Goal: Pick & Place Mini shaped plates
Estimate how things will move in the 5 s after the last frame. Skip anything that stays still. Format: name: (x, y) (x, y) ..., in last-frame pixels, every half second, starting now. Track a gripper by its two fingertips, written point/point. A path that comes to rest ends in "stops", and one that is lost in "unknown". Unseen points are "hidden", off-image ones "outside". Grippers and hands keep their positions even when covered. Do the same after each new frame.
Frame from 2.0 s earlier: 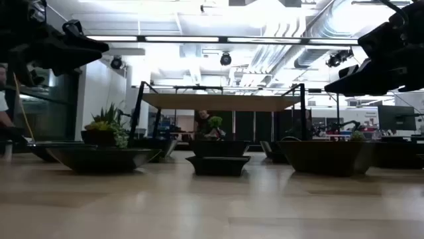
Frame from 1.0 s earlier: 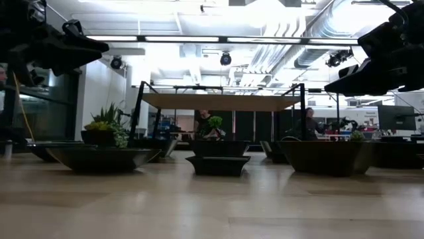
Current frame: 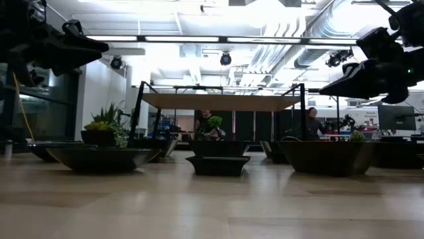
robot's right gripper: (320, 94)/(320, 93) (325, 90)/(324, 91) (316, 70)/(316, 71) (338, 44)/(338, 45) (345, 16)/(346, 16) (350, 17)/(351, 17) (348, 67)/(348, 67) (344, 100)/(345, 100) (349, 130)/(350, 131) (341, 140)/(352, 141) (342, 150)/(352, 150)

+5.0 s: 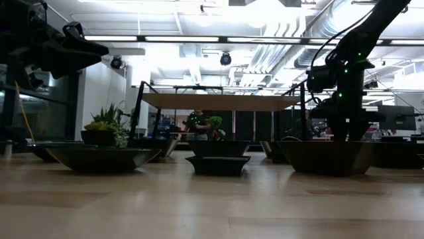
small black shallow plate: hidden hidden hidden hidden hidden hidden hidden (339, 133) (332, 113) (316, 84) (295, 60)
robot's right gripper: (342, 150)/(352, 150) (344, 150)/(352, 150) (344, 151)/(353, 152) (344, 154)/(353, 154) (344, 153)/(352, 153) (348, 153)/(348, 153) (350, 153)/(350, 153) (348, 134)/(348, 134) (346, 112)/(346, 112) (324, 70)/(324, 70) (299, 60)/(299, 60)

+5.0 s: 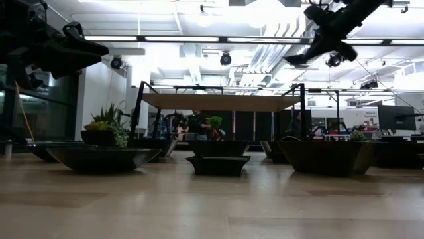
small black shallow plate: (296, 59) (281, 72) (267, 85) (263, 93) (263, 94) stops
robot's right gripper: (301, 60)/(301, 60) (275, 74)/(275, 74) (269, 90)/(269, 90) (272, 93)/(272, 93) (273, 94)/(273, 94) (273, 94)/(274, 94) (269, 90)/(275, 95) (271, 74)/(276, 79) (279, 52)/(282, 58) (282, 41)/(280, 47) (300, 78)/(305, 86)

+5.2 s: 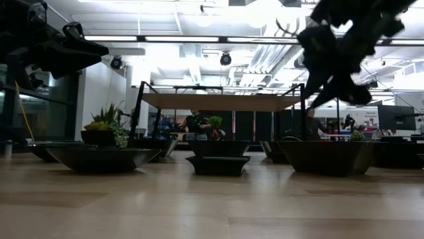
robot's right gripper: (303, 104)/(310, 112) (296, 105)/(295, 112) (295, 116)/(287, 113) (314, 139)/(299, 133) (322, 158)/(302, 151) (317, 156)/(302, 151) (315, 156)/(300, 151) (312, 164)/(297, 159) (310, 162)/(301, 158) (309, 161)/(307, 160) (307, 159)/(307, 159)

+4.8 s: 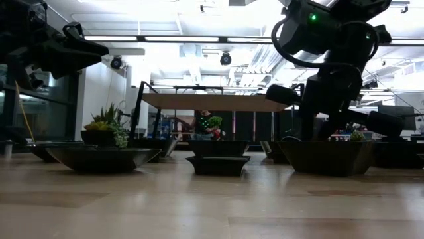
small black flared plate: (289, 157) (287, 156) (274, 123) (260, 84) (251, 56) (254, 59) (260, 64) (261, 77) (259, 83) (260, 85) (263, 85)
robot's right gripper: (308, 160)/(308, 160) (307, 157)/(307, 157) (288, 127)/(288, 127) (266, 74)/(266, 73) (256, 64)/(256, 63) (260, 65)/(260, 65) (267, 67)/(267, 66) (264, 79)/(264, 79) (268, 86)/(268, 86) (271, 87)/(271, 86) (272, 87)/(272, 87)

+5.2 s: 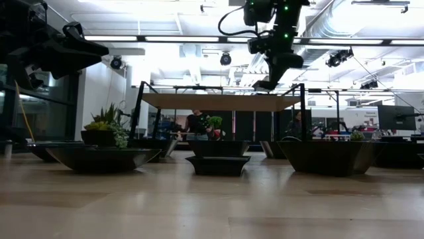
small black flared plate: (264, 86) (261, 86) (262, 88) (262, 90) (263, 92) stops
robot's right gripper: (272, 87)/(272, 87) (270, 88)/(270, 87) (270, 88)/(270, 88) (271, 92)/(270, 92) (271, 94)/(271, 94) (272, 95)/(270, 93) (272, 87)/(270, 85) (275, 74)/(274, 72) (308, 76)/(308, 76) (345, 100)/(345, 101) (372, 123)/(376, 123)

